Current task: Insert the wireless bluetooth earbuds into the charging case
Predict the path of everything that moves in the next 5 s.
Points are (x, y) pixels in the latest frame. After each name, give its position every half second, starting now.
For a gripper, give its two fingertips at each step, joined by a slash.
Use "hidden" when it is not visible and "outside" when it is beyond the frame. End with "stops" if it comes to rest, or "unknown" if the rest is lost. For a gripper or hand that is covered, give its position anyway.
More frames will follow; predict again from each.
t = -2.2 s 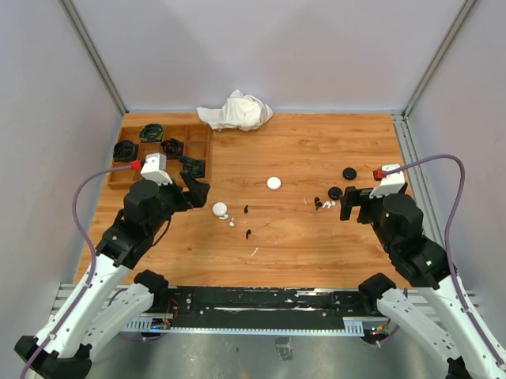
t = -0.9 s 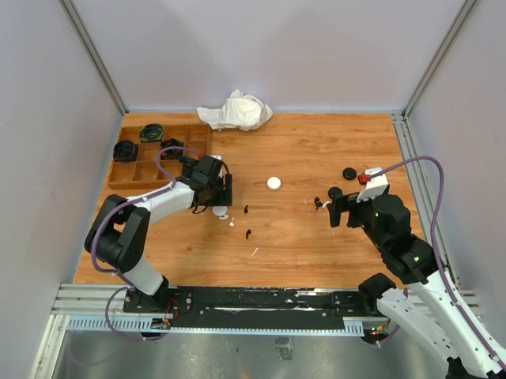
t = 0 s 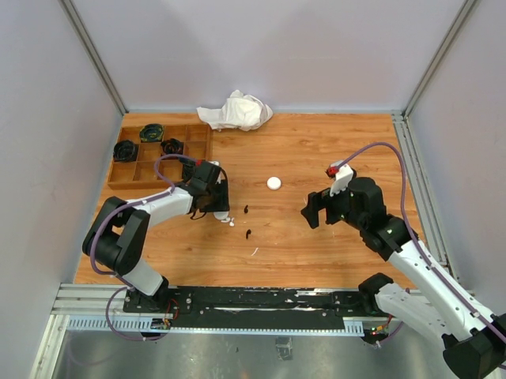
white charging case: (221, 212) (221, 213) (225, 212) (236, 210) (246, 207) (252, 205) (252, 204) (258, 206) (266, 209) (265, 221) (263, 223)
robot's left gripper: (214, 209)/(228, 208) (213, 210)/(230, 210) (215, 211)/(229, 211) (227, 208)/(239, 204) (242, 206)/(250, 198) (248, 204)/(254, 195) (246, 203)/(254, 193) (233, 200)/(248, 197) (249, 198)/(258, 210) (260, 216)/(262, 227) (261, 222)/(262, 226)
robot's right gripper: (302, 211)/(327, 199) (300, 213)/(324, 201) (297, 214)/(320, 202) (274, 214)/(293, 199) (254, 214)/(273, 200) (252, 208)/(266, 199) (254, 205)/(258, 202) (266, 202)/(269, 199) (272, 212)/(274, 208) (271, 222)/(272, 218) (269, 226)/(270, 217)

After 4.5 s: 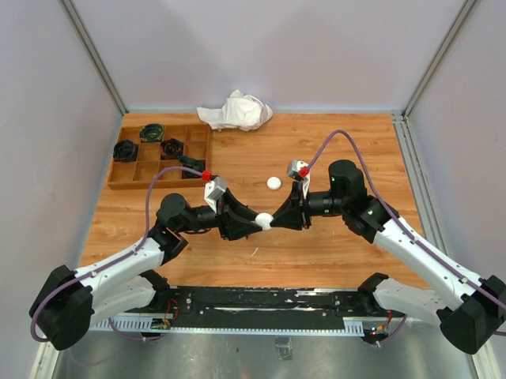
white charging case: (264, 221) (263, 223) (262, 226) (261, 228) (256, 227) (255, 218) (255, 214) (253, 209) stops
robot's left gripper: (261, 217)/(262, 227) (261, 222)/(261, 226) (262, 223)/(262, 228) (258, 229)/(258, 235) (251, 228)/(252, 234) (251, 219)/(252, 224) (252, 214)/(252, 219) (250, 210)/(251, 215) stops
robot's right gripper: (271, 222)/(272, 218) (269, 226)/(270, 217) (268, 227)/(269, 214) (267, 224)/(269, 210) (268, 221)/(274, 201) (268, 228)/(272, 201) (264, 221)/(269, 194) (257, 221)/(259, 201) (257, 217)/(257, 202) stops

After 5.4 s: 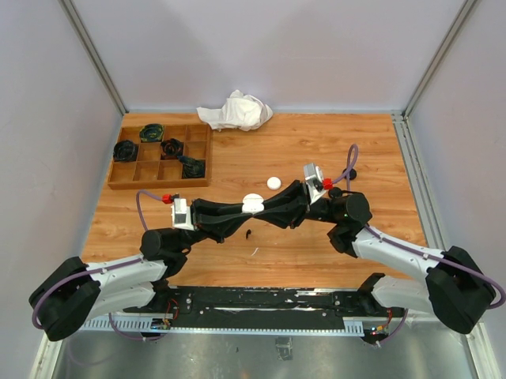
white charging case: (253, 204) (260, 203) (267, 204) (273, 208) stops
robot's left gripper: (250, 207)/(251, 212) (239, 211)/(243, 225) (235, 199)/(246, 206) (234, 219)/(242, 220) (232, 224)/(240, 224) (230, 221)/(239, 221) (230, 212)/(239, 212) (236, 216)/(243, 218) (237, 220)/(245, 223) (231, 220)/(241, 223) (230, 223)/(241, 226)
robot's right gripper: (254, 213)/(254, 207) (261, 209)/(261, 202) (270, 213)/(272, 206) (275, 217)/(277, 211) stops

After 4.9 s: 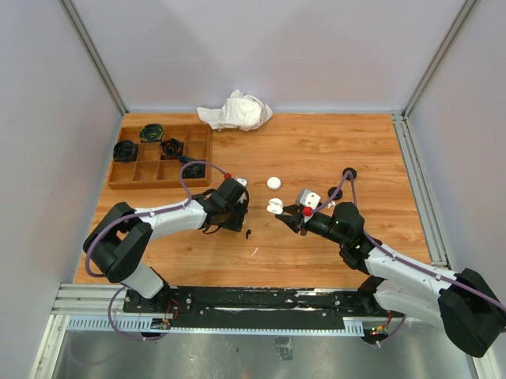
white charging case: (275, 206) (275, 205) (276, 205) (276, 205) (276, 205) (276, 206) (271, 204) (268, 201) (266, 198) stops
white earbud: hidden (237, 226) (236, 228) (236, 229) (236, 229) (235, 230) (242, 217) (248, 207) hidden hidden hidden
robot's left gripper: (230, 223)/(241, 226) (222, 225)/(234, 228) (231, 219)/(241, 220) (232, 223)/(240, 225) (234, 222)/(241, 224) (235, 224)/(239, 225) (237, 210)/(241, 210) (246, 195)/(250, 196) (249, 190)/(253, 190) (252, 188)/(255, 188) (252, 186)/(256, 186)
robot's right gripper: (276, 214)/(278, 209) (276, 214)/(279, 208) (276, 214)/(279, 208) (277, 214)/(279, 208) (277, 214)/(279, 208) (277, 214)/(279, 209) (273, 218)/(276, 212) (268, 209)/(271, 204) (266, 205)/(269, 200) stops

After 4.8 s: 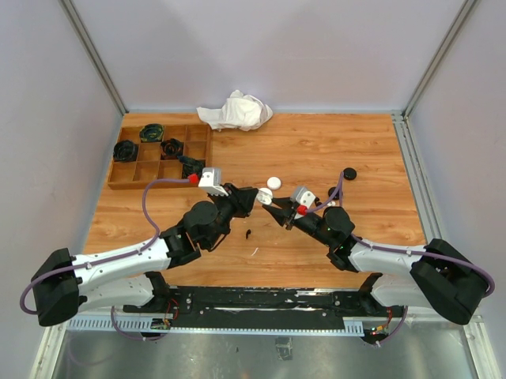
white charging case: (264, 196) (264, 196) (265, 197) (267, 197) (273, 197) (278, 197) stops
robot's left gripper: (252, 188)/(256, 188) (254, 188)/(258, 188) (256, 192)/(260, 192) (255, 195)/(265, 196) (246, 195)/(261, 197) (230, 198)/(244, 198) (225, 202)/(238, 203) (226, 205)/(236, 206) (229, 205)/(236, 206) (229, 211)/(237, 212) (230, 215)/(237, 216)
robot's right gripper: (263, 204)/(267, 199) (262, 204)/(266, 199) (263, 206)/(266, 201) (265, 205)/(269, 199) (273, 204)/(277, 200) (279, 204)/(283, 199) stops

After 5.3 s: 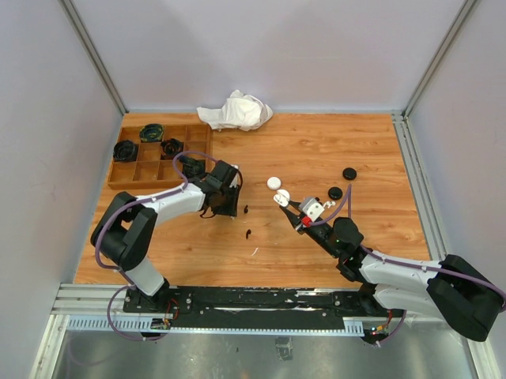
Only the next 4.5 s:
white charging case: (281, 197) (281, 198) (281, 199) (280, 199) (276, 197) (272, 195) (268, 193) stops
robot's left gripper: (228, 213)/(236, 214) (229, 208)/(236, 209) (229, 210)/(235, 211) (229, 208)/(233, 209) (240, 194)/(245, 195) (255, 190)/(259, 191) (260, 189)/(263, 191) stops
robot's right gripper: (281, 204)/(285, 200) (281, 205)/(285, 201) (281, 206)/(285, 201) (279, 207)/(284, 202) (275, 204)/(279, 199) (267, 202)/(271, 197) (264, 201)/(267, 196) stops

